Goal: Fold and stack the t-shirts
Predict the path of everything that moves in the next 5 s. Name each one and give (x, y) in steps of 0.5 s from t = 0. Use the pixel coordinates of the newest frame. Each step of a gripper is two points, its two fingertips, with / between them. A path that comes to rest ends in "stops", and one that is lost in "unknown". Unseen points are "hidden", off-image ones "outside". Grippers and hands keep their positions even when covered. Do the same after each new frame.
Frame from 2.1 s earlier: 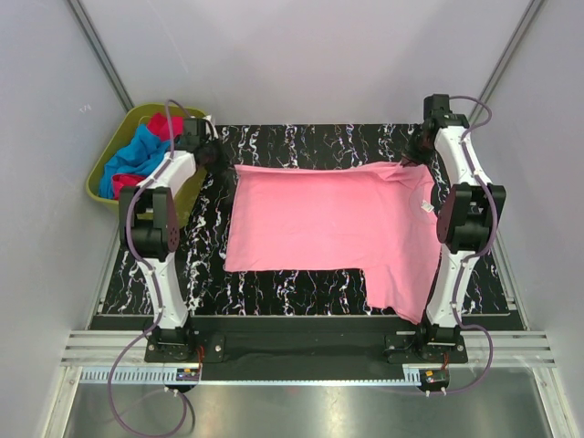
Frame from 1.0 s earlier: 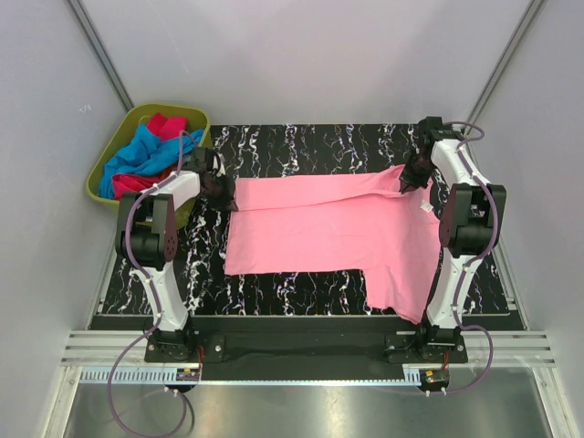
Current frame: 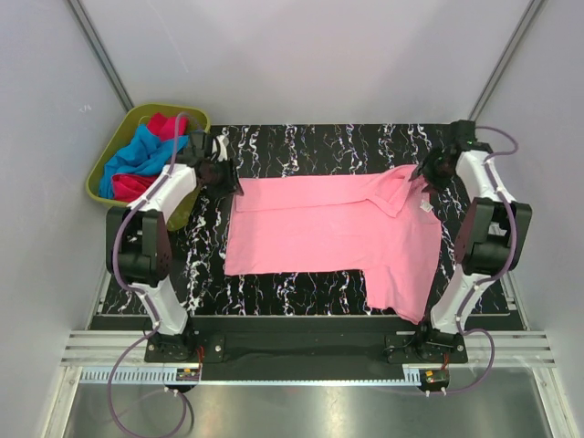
robot's left gripper: (234, 195)/(243, 193) (251, 193)/(259, 191) (252, 193)/(260, 191) (253, 194)/(260, 192) (253, 198)/(258, 197) (253, 203)/(257, 201) (253, 201)/(258, 200) (253, 201)/(258, 199) (253, 191)/(258, 190) stops
robot's right gripper: (410, 181)/(422, 191) (409, 169)/(421, 177) (409, 165)/(417, 171) (410, 169)/(416, 172) (425, 182)/(425, 182) (437, 198)/(437, 198) (432, 220)/(432, 220) (440, 208)/(450, 219) (423, 169)/(434, 180) (426, 171)/(427, 173) (432, 168)/(432, 169)

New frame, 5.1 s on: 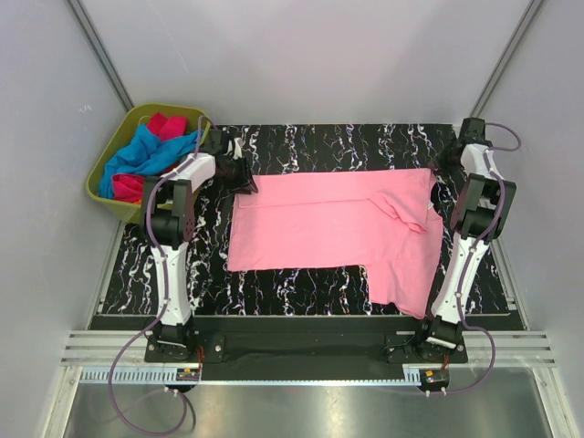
robot's left gripper: (250, 192)/(256, 190) (257, 206)/(266, 205) (260, 252)/(269, 252) (265, 245)/(273, 245) (265, 244)/(273, 244) (265, 242)/(272, 242) (264, 241)/(271, 241) (261, 240)/(268, 240) (259, 240)/(266, 239) (257, 238)/(265, 236) (262, 219)/(269, 217)
robot's right gripper: (431, 167)/(436, 172) (440, 170)/(452, 177) (372, 219)/(383, 219) (386, 222)/(397, 220) (388, 216)/(396, 214) (390, 217)/(394, 216) (395, 218)/(395, 218) (387, 225)/(387, 225) (379, 232)/(379, 232) (370, 227)/(378, 230) (420, 186)/(433, 195)

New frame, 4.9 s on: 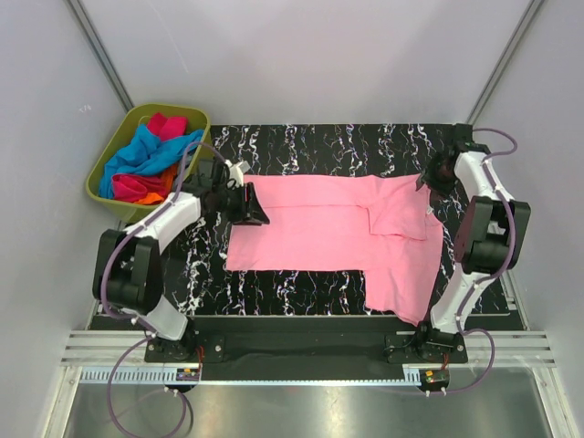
pink t-shirt: (343, 232) (343, 232) (344, 232) (344, 221) (345, 211) stops
robot's left gripper: (261, 223)/(269, 221) (263, 194)/(270, 191) (260, 198)/(265, 194) (260, 185)/(265, 181) (255, 182)/(262, 176) (250, 199)/(259, 197) (256, 218)/(264, 216) stops
robot's right gripper: (418, 190)/(430, 198) (421, 173)/(435, 182) (427, 179)/(429, 180) (430, 166)/(430, 166) (433, 153)/(448, 163) (428, 189)/(436, 194) (419, 211)/(428, 217) (423, 213)/(430, 218) (422, 214)/(425, 216) (428, 217)/(428, 217) (431, 220)/(434, 222)

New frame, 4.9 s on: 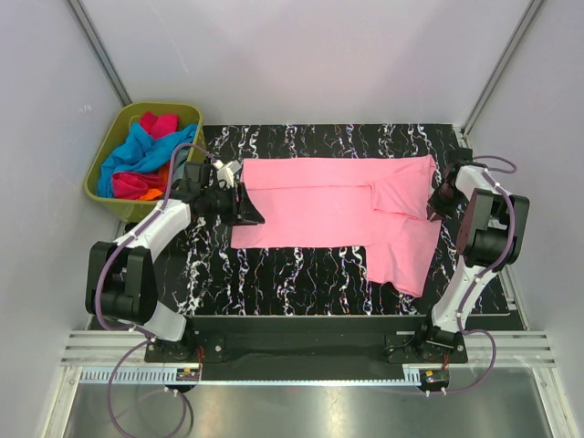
robot's left gripper: (257, 222)/(264, 220) (258, 224)/(264, 221) (256, 223)/(263, 221) (255, 223)/(262, 221) (255, 226)/(261, 224) (255, 226)/(261, 224) (248, 231)/(256, 228) (227, 252)/(237, 243) (229, 249)/(235, 241) (234, 243)/(234, 243) (235, 243)/(235, 243)
robot's right gripper: (431, 219)/(432, 220) (406, 193)/(410, 196) (380, 200)/(383, 202) (382, 205)/(385, 206) (371, 207)/(374, 208) (379, 205)/(383, 206) (393, 217)/(398, 218) (414, 195)/(434, 208) (397, 225)/(418, 248) (417, 230)/(433, 249) (427, 265)/(434, 274)

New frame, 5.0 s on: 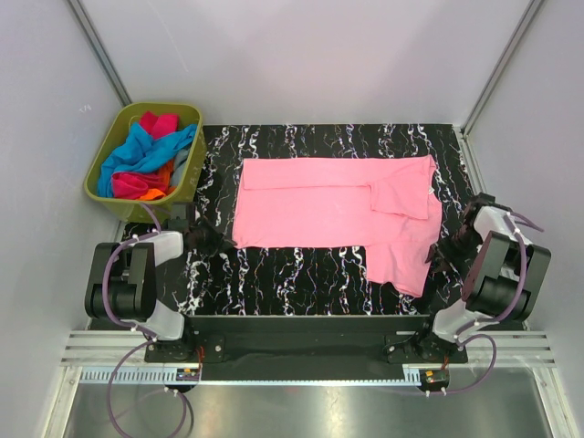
pink t-shirt: (345, 211) (345, 211) (345, 212) (344, 214) (341, 206) (339, 200) (339, 198) (338, 196) stops
olive green basket of clothes: (147, 162) (147, 162) (147, 162) (147, 162) (148, 157) (150, 152) (152, 149) stops
robot's left gripper: (235, 243)/(235, 243) (237, 243)/(237, 243) (231, 243)/(231, 243) (225, 247)/(225, 247) (224, 243)/(224, 243) (228, 217)/(228, 217) (226, 221)/(226, 221) (224, 212)/(224, 212) (226, 196)/(226, 196) (232, 186)/(232, 186) (229, 186)/(229, 186)
robot's right gripper: (428, 263)/(434, 271) (422, 275)/(428, 284) (424, 278)/(424, 278) (429, 279)/(429, 279) (447, 236)/(447, 236) (442, 199)/(442, 199) (438, 196)/(438, 196) (435, 203)/(435, 203) (436, 189)/(436, 189) (433, 187)/(433, 187) (433, 185)/(433, 185)

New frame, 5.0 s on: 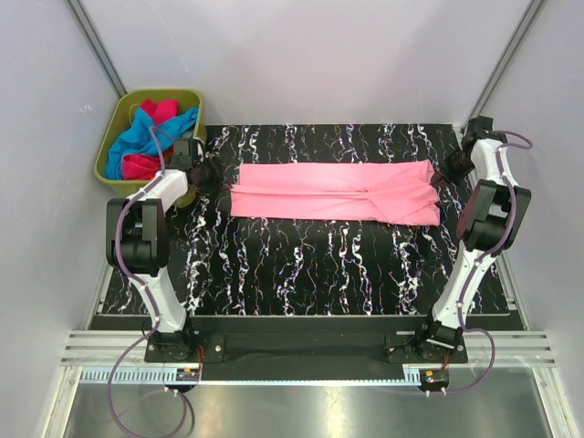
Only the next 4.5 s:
pink t-shirt: (338, 192) (338, 192) (338, 192) (338, 192) (338, 192) (338, 192) (342, 195) (348, 205) (355, 214) (355, 214)
robot's left gripper: (229, 186)/(229, 186) (229, 183)/(230, 182) (221, 195)/(229, 191) (251, 191)/(260, 190) (257, 206)/(266, 205) (254, 206)/(263, 206) (255, 209)/(263, 208) (263, 238)/(273, 238) (251, 199)/(264, 197) (252, 208)/(261, 207)
robot's right gripper: (433, 185)/(433, 185) (431, 182)/(431, 182) (428, 164)/(439, 175) (387, 184)/(399, 192) (398, 203)/(412, 212) (427, 204)/(434, 213) (438, 223)/(440, 226) (452, 239)/(455, 244) (441, 207)/(448, 221) (438, 206)/(446, 220)

